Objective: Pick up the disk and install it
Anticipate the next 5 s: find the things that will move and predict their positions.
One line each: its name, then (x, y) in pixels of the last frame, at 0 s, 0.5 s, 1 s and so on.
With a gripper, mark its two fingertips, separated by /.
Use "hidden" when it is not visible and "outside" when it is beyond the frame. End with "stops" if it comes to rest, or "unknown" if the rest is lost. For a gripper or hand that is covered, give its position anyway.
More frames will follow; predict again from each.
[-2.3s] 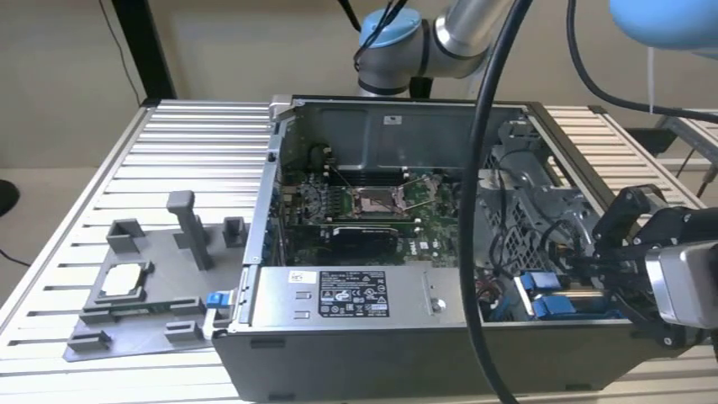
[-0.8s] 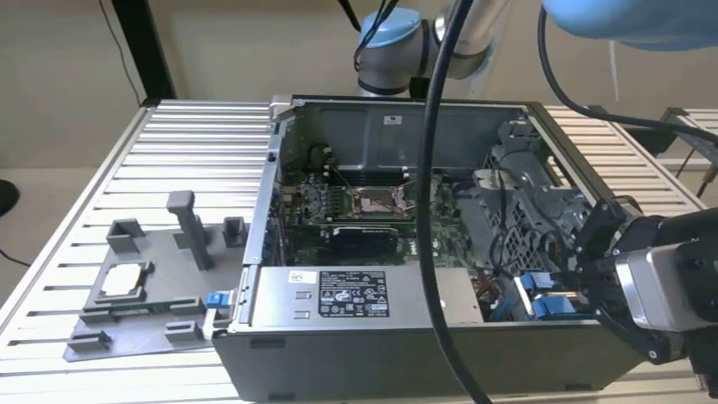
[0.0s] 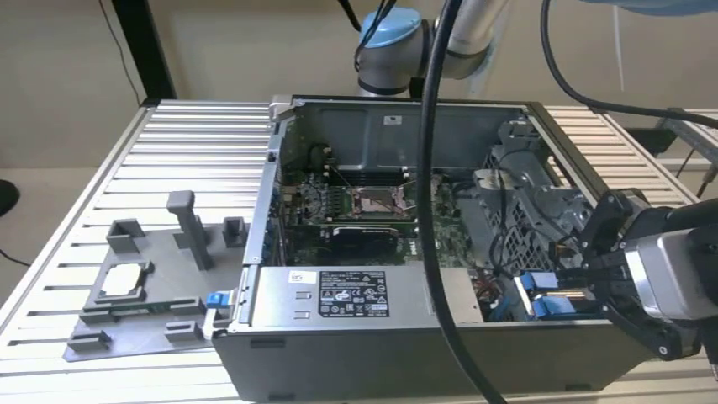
black drive cable with connector: (565, 254) (566, 254) (568, 253) (572, 252) (579, 250) (584, 250) (589, 250) stops
gripper: (568, 276)/(568, 276) (570, 276)/(570, 276) (574, 271)/(574, 271) (582, 261)/(582, 261) (596, 253)/(596, 253) (615, 254)/(615, 254) (631, 271)/(631, 271) (645, 236)/(665, 326) (643, 238)/(662, 327) (636, 232)/(654, 319) (633, 227)/(651, 312)

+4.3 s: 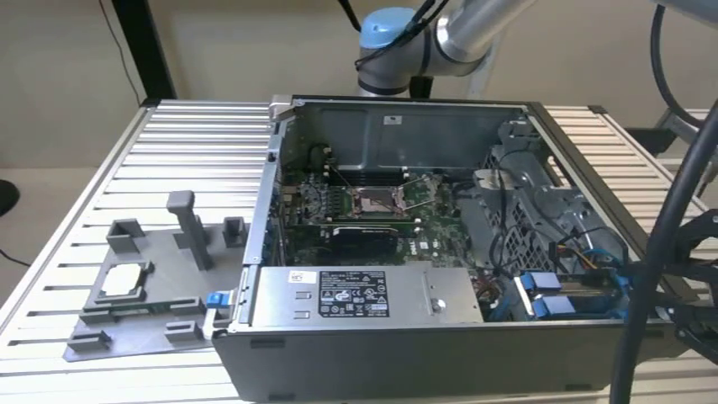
gripper: (639, 236)/(658, 324) (633, 228)/(652, 314) (633, 226)/(651, 311) (632, 228)/(650, 312) (631, 228)/(649, 312) (636, 221)/(654, 307) (642, 222)/(659, 308) (644, 218)/(659, 305) (628, 218)/(643, 306) (631, 220)/(646, 309) (640, 248)/(648, 302)

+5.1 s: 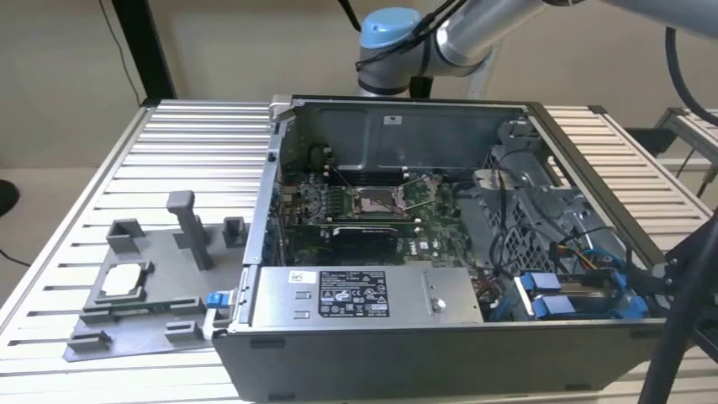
black drive cable with connector: (596, 248) (596, 248) (595, 248) (595, 248) (594, 248) (594, 248) (593, 248) (593, 248) (591, 247) (586, 246) (581, 245)
gripper: (637, 275)/(637, 275) (639, 262)/(645, 297) (639, 235)/(653, 322) (636, 228)/(650, 313) (635, 228)/(649, 313) (635, 228)/(649, 313) (635, 228)/(649, 312) (635, 228)/(649, 312) (628, 268)/(628, 268) (625, 263)/(625, 263) (621, 262)/(621, 262)

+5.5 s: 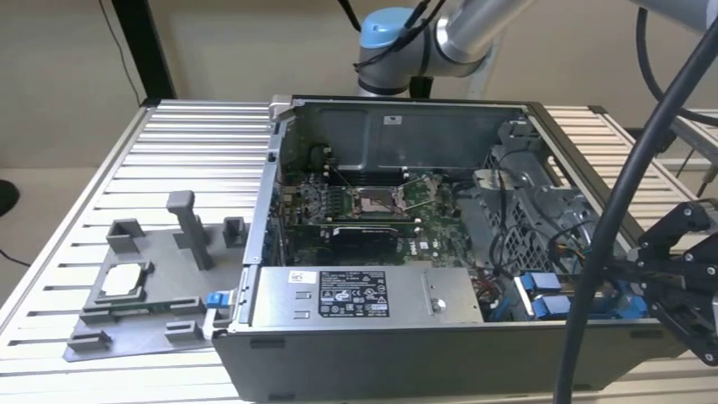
black drive cable with connector: (578, 245) (576, 248) (574, 250) (573, 246) (572, 242) (570, 242) (566, 250) (563, 256) (561, 259) (559, 254) (559, 250)
gripper: (615, 263)/(615, 263) (612, 268)/(612, 268) (611, 271)/(611, 271) (612, 258)/(612, 258) (610, 248)/(610, 248) (599, 252)/(599, 252) (588, 266)/(588, 266) (586, 282)/(586, 282) (586, 293)/(586, 293) (580, 278)/(580, 278) (576, 263)/(576, 263)

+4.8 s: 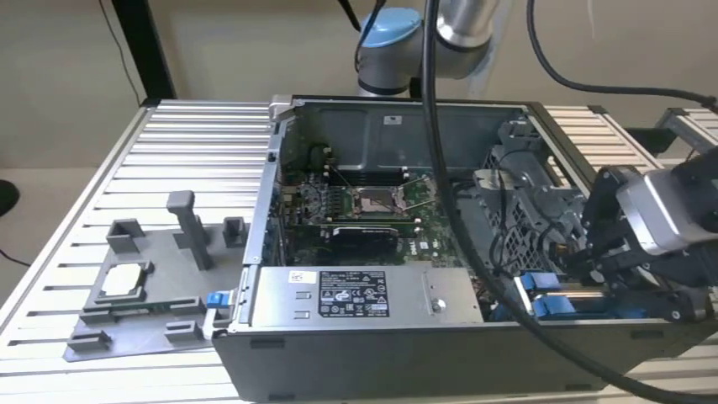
gripper: (577, 265)/(577, 265) (577, 269)/(577, 269) (578, 273)/(578, 273) (577, 269)/(577, 269) (569, 253)/(569, 253) (575, 260)/(575, 260) (587, 272)/(587, 272) (588, 278)/(588, 278) (585, 274)/(585, 274) stops

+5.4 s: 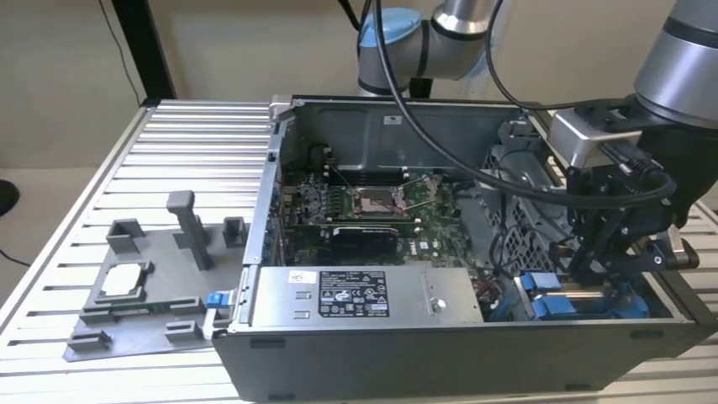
black drive cable with connector: (567, 254) (568, 254) (572, 254) (577, 254) (578, 253) (580, 253) stops
gripper: (583, 273)/(583, 273) (584, 273)/(584, 273) (592, 276)/(592, 276) (600, 280)/(600, 280) (603, 283)/(603, 283) (606, 281)/(606, 281) (613, 284)/(613, 284) (619, 285)/(619, 285) (625, 286)/(625, 286) (626, 277)/(626, 277) (632, 274)/(632, 274)

